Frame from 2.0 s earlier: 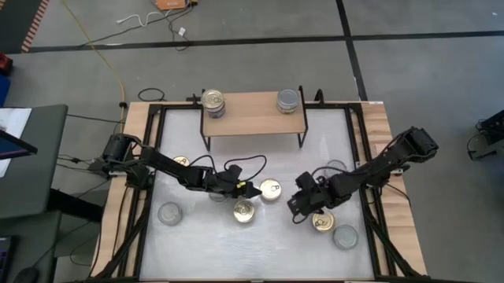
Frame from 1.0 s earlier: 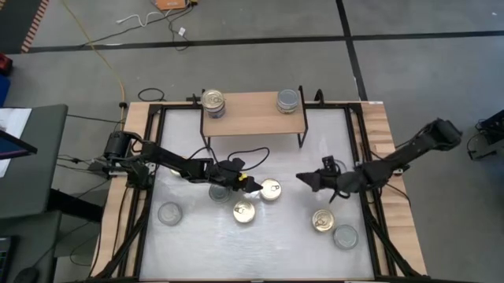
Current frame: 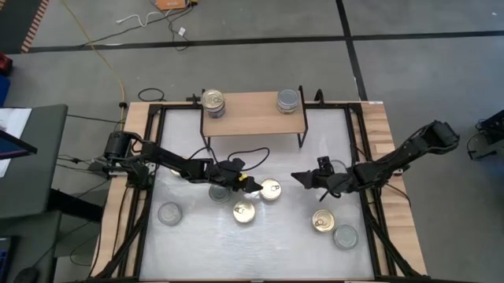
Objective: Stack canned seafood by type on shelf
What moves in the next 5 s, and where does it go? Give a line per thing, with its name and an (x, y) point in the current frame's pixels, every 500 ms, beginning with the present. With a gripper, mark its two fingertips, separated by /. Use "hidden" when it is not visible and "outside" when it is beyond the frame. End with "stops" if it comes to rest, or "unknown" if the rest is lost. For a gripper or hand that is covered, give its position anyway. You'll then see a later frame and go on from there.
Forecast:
gold pull-tab can: (270, 190) (270, 190) (270, 190) (265, 192) (263, 192) (263, 192) (264, 195) (265, 196) (267, 198) stops
silver can: (220, 192) (220, 192) (220, 192) (220, 192) (220, 192) (220, 192) (221, 192) (224, 192) (229, 195) stops
robot's left gripper: (252, 186)/(263, 188) (253, 186)/(263, 188) (251, 187)/(262, 189) (249, 187)/(260, 188) (245, 192)/(257, 192) (250, 194)/(263, 195) (250, 194)/(263, 195) (252, 198)/(265, 198) (257, 201)/(270, 199) (261, 204)/(273, 203) (261, 204)/(268, 204)
robot's right gripper: (291, 174)/(296, 173) (282, 182)/(288, 180) (280, 190)/(286, 190) (271, 193)/(276, 192) (270, 190)/(273, 190) (270, 191)/(273, 190) (272, 192)/(274, 191) stops

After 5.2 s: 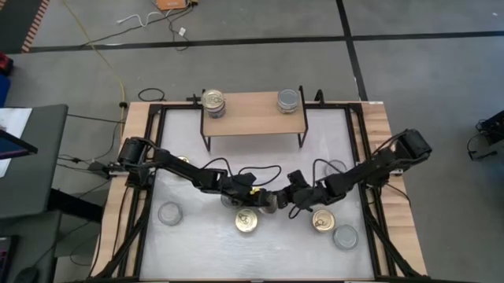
gold pull-tab can: (267, 202) (269, 185) (247, 175) (230, 176) (224, 174) (216, 169) (216, 162) (216, 149) (214, 146) stops
robot's left gripper: (262, 204)/(268, 204) (264, 186)/(270, 187) (240, 177)/(246, 179) (228, 179)/(230, 179) (222, 175)/(224, 176) (214, 171)/(216, 172) (215, 166)/(216, 166) (216, 153)/(215, 151) stops
robot's right gripper: (274, 193)/(274, 193) (294, 189)/(295, 188) (317, 198)/(317, 198) (283, 199)/(283, 199) (250, 177)/(253, 175) (234, 172)/(240, 168) (231, 159)/(236, 159) (229, 155)/(233, 155) (217, 153)/(221, 154) (217, 148)/(221, 149) (218, 145)/(222, 147)

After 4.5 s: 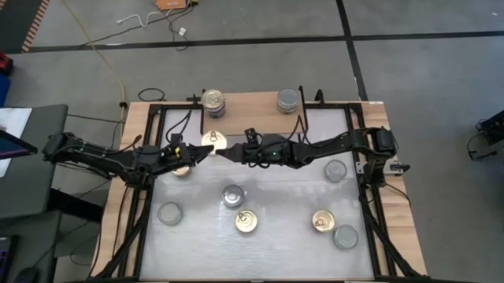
gold pull-tab can: (213, 144) (214, 145) (215, 147) (215, 148) (215, 148) (214, 148) (213, 149) (213, 149) (215, 141) (223, 133) (232, 125)
robot's left gripper: (215, 151)/(215, 149) (216, 153)/(216, 152) (216, 152)/(215, 150) (215, 152)/(215, 150) (215, 151)/(215, 150) (215, 151)/(215, 150) (215, 152)/(216, 151) (215, 151)/(215, 150) (211, 152)/(213, 152) (198, 148)/(201, 156) (198, 151)/(201, 159)
robot's right gripper: (217, 148)/(221, 149) (218, 145)/(222, 147) (217, 147)/(222, 148) (217, 148)/(222, 150) (217, 147)/(223, 150) (217, 148)/(222, 149) (218, 148)/(221, 149) (218, 148)/(221, 149) (219, 140)/(222, 142) (231, 129)/(236, 131) (233, 121)/(239, 124)

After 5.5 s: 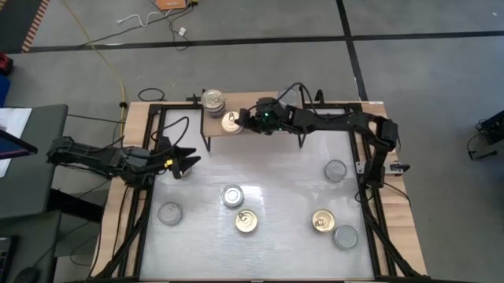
robot's left gripper: (197, 149)/(201, 157) (197, 149)/(201, 156) (197, 148)/(201, 156) (197, 148)/(201, 156) (197, 148)/(201, 156) (196, 149)/(201, 158) (197, 157)/(201, 168) stops
robot's right gripper: (235, 122)/(242, 125) (236, 117)/(244, 121) (237, 115)/(245, 119) (236, 116)/(245, 120) (235, 119)/(245, 122) (240, 121)/(251, 121) (257, 135)/(265, 125) (261, 130)/(262, 128) (249, 128)/(249, 128) (240, 120)/(240, 120) (231, 122)/(231, 122)

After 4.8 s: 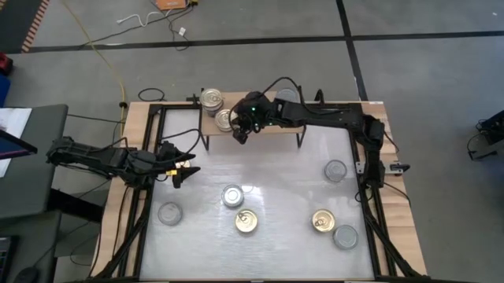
gold pull-tab can: (226, 120) (225, 120) (218, 124) (217, 124) (214, 123) stops
robot's left gripper: (197, 156)/(201, 167) (197, 156)/(201, 167) (197, 156)/(201, 167) (197, 156)/(201, 167) (197, 156)/(201, 167) (197, 156)/(201, 167) (196, 155)/(201, 166) (199, 147)/(204, 158) (209, 145)/(218, 157) (204, 130)/(214, 142) (202, 125)/(213, 136)
robot's right gripper: (232, 123)/(232, 123) (241, 117)/(241, 117) (232, 117)/(232, 117) (230, 130)/(230, 130) (223, 129)/(223, 129) (222, 129)/(222, 128) (221, 134)/(221, 134) (235, 139)/(235, 138) (266, 146)/(266, 146) (279, 153)/(279, 153) (279, 152)/(279, 151)

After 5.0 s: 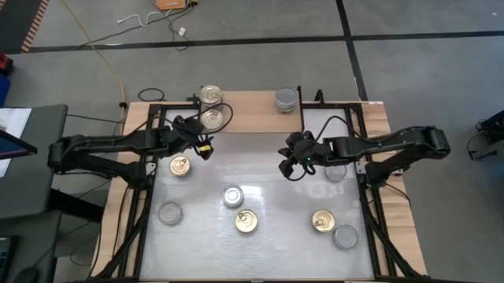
silver can: (335, 171) (335, 171) (335, 171) (335, 171) (335, 171) (335, 171) (334, 171) (306, 183) (294, 188) (271, 190) (265, 190)
robot's left gripper: (202, 125)/(213, 136) (202, 124)/(213, 134) (203, 126)/(214, 136) (203, 134)/(212, 145) (207, 162)/(216, 174) (217, 181)/(226, 192) (229, 183)/(239, 195) (236, 183)/(247, 195) (239, 181)/(250, 191) (240, 179)/(251, 188) (244, 178)/(255, 185)
robot's right gripper: (279, 152)/(279, 151) (278, 151)/(279, 151) (278, 151)/(278, 151) (279, 159)/(279, 159) (297, 181)/(297, 180) (335, 178)/(336, 178) (334, 165)/(334, 165) (297, 176)/(297, 176) (310, 183)/(310, 182) (283, 194)/(284, 193) (290, 198)/(291, 197)

